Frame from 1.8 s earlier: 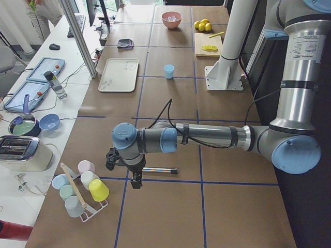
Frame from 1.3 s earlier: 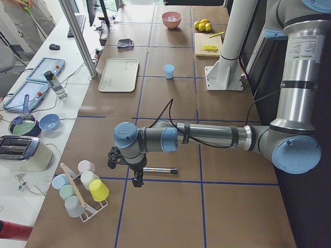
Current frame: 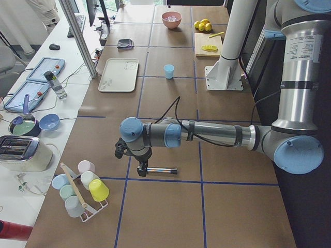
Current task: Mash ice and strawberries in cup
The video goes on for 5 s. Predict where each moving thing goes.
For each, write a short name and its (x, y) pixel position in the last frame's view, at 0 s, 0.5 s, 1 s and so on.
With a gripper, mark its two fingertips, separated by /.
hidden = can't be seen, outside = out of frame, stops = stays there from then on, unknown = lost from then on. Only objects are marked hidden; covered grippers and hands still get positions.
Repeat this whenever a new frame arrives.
ice cube: (173, 20) (173, 20) (173, 20) (173, 20) (173, 20) (173, 20) (172, 19) (170, 18) (169, 19) (169, 36) (169, 52)
robot's left gripper: (146, 173)/(150, 155) (146, 170)/(150, 153) (146, 170)/(150, 152) (146, 169)/(150, 152) (146, 169)/(150, 152) (146, 169)/(150, 151) (146, 167)/(150, 150) (146, 168)/(150, 150) (146, 167)/(150, 150) (145, 166)/(150, 148) (145, 164)/(149, 147)
robot's right gripper: (170, 7)/(170, 3) (169, 14)/(172, 10) (170, 18)/(174, 14) (172, 20)/(176, 15) (173, 21)/(177, 17) (174, 21)/(176, 18) (174, 21)/(176, 18) (173, 20)/(174, 18) (169, 17)/(170, 16) (164, 28)/(165, 28) (168, 51)/(170, 51)

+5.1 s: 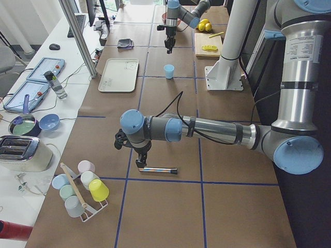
robot's right gripper: (169, 54)/(170, 54) (171, 66)/(172, 65) (170, 67)/(172, 66) (166, 65)/(170, 63) (162, 45)/(166, 43) (165, 23)/(167, 19) (169, 15)/(169, 11) (169, 16)/(169, 12) (169, 17)/(168, 13) (169, 19)/(169, 15) (169, 20)/(169, 17)

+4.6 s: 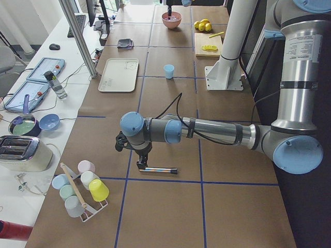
ice cube: (169, 20) (168, 20) (166, 20) (165, 21) (165, 34) (167, 52) hidden hidden hidden hidden hidden
robot's right gripper: (169, 19)/(169, 15) (169, 19)/(169, 18) (168, 18)/(168, 16) (165, 18)/(165, 18) (162, 32)/(163, 32) (166, 54)/(167, 54) (168, 64)/(169, 63) (168, 65)/(171, 63) (164, 56)/(168, 54) (164, 31)/(167, 29) (168, 16)/(170, 13)

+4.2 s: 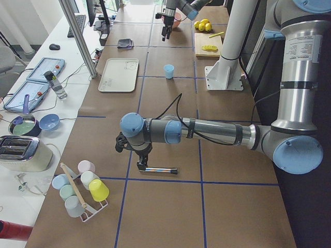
robot's right gripper: (163, 45)/(167, 43) (166, 22)/(168, 20) (170, 14)/(171, 10) (171, 14)/(172, 10) (171, 16)/(173, 12) (172, 18)/(174, 14) (173, 19)/(175, 15) (173, 19)/(174, 17) (172, 18)/(172, 16) (166, 18)/(167, 17) (166, 39)/(167, 39)

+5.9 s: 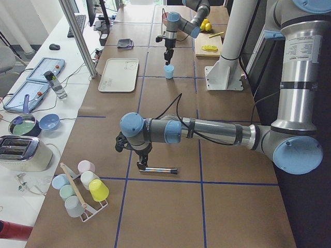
robot's left gripper: (146, 166)/(150, 149) (146, 165)/(150, 148) (146, 155)/(151, 139) (157, 142)/(158, 128) (165, 139)/(165, 127) (167, 140)/(167, 128) (168, 141)/(168, 130) (167, 141)/(166, 131) (166, 136)/(166, 132) (164, 109)/(163, 105) (166, 73)/(166, 69)
robot's right gripper: (167, 66)/(168, 65) (167, 67)/(169, 65) (161, 51)/(166, 49) (158, 37)/(161, 35) (157, 36)/(160, 33) (157, 35)/(160, 33) (157, 35)/(160, 33) (157, 35)/(160, 32) (157, 34)/(160, 32) (155, 32)/(159, 29) (154, 28)/(157, 25)

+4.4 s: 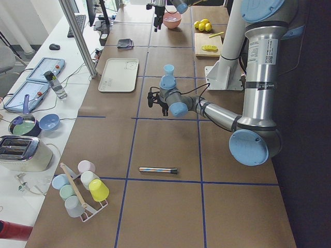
robot's left gripper: (165, 120)/(165, 116) (165, 81)/(164, 76) (167, 64)/(167, 60) (168, 66)/(168, 62) (169, 68)/(168, 61) (166, 76)/(166, 66) (155, 107)/(157, 96) (147, 150)/(152, 138) (145, 173)/(149, 159) (145, 174)/(148, 161) (149, 172)/(151, 159)
robot's right gripper: (156, 33)/(160, 30) (154, 29)/(158, 26) (154, 26)/(156, 24) (154, 26)/(157, 23) (154, 26)/(157, 24) (154, 26)/(157, 23) (153, 24)/(156, 21) (152, 19)/(154, 16) (152, 17)/(154, 13) stops

